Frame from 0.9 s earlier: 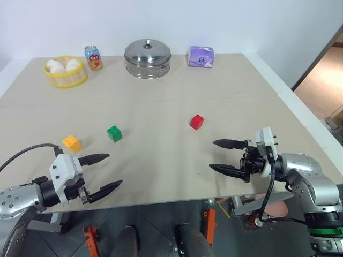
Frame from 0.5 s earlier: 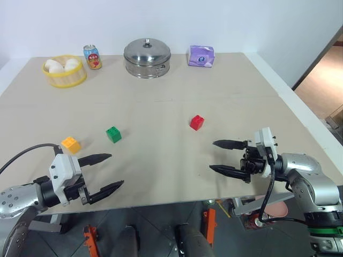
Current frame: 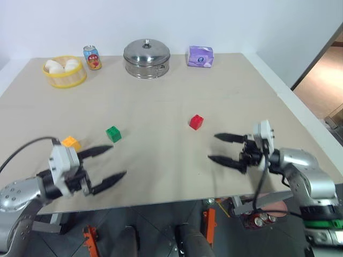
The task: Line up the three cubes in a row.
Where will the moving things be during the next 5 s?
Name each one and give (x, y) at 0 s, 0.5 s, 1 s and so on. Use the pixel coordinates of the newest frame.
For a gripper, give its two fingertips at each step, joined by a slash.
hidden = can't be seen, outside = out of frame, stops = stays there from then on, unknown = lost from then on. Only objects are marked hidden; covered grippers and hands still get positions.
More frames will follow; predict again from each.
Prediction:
red cube: (197, 122) (197, 122) (197, 122) (197, 120) (195, 150) (192, 163) (192, 167) stops
green cube: (114, 134) (114, 134) (114, 134) (114, 134) (114, 134) (114, 134) (114, 134) (114, 134) (122, 140) (135, 150) (148, 160)
left gripper: (114, 146)/(127, 171) (132, 131)/(148, 152) (150, 116)/(168, 132) (153, 112)/(173, 127) (150, 142)/(161, 167) (149, 149)/(157, 175) (141, 139)/(152, 163) (117, 120)/(131, 137) (123, 125)/(134, 139) (140, 140)/(146, 153) (156, 155)/(159, 167)
right gripper: (214, 135)/(207, 156) (208, 127)/(199, 142) (202, 119)/(190, 129) (199, 116)/(190, 123) (193, 143)/(190, 156) (191, 156)/(189, 170) (186, 149)/(190, 171) (179, 121)/(177, 144) (181, 120)/(178, 143) (187, 129)/(187, 154) (193, 138)/(197, 164)

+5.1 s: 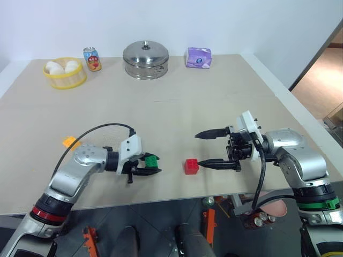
green cube: (151, 163) (161, 169) stops
yellow cube: (72, 143) (72, 143) (72, 143) (72, 143) hidden (68, 145) (68, 145) (68, 144) (97, 143) (125, 168) (130, 171)
left gripper: (160, 158)/(162, 170) (168, 163)/(171, 175) (168, 163)/(171, 176) (167, 159)/(172, 183) (139, 118)/(151, 139) (71, 130)/(88, 141) (72, 133)/(88, 144) (76, 139)/(84, 143) (108, 139)/(113, 147) (137, 163)/(139, 175) (143, 165)/(144, 179)
right gripper: (195, 137)/(197, 163) (193, 137)/(195, 163) (193, 137)/(195, 163) (193, 137)/(195, 163) (191, 125)/(194, 154) (172, 118)/(173, 146) (173, 120)/(174, 147) (175, 120)/(175, 147) (183, 132)/(187, 161) (190, 133)/(194, 162) (192, 132)/(195, 162)

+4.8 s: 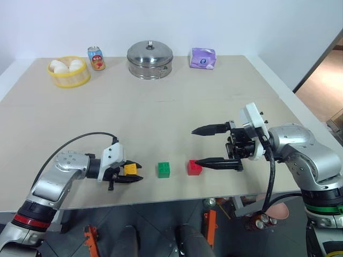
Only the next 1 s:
left gripper: (142, 167)/(144, 178) (143, 163)/(146, 180) (145, 159)/(148, 182)

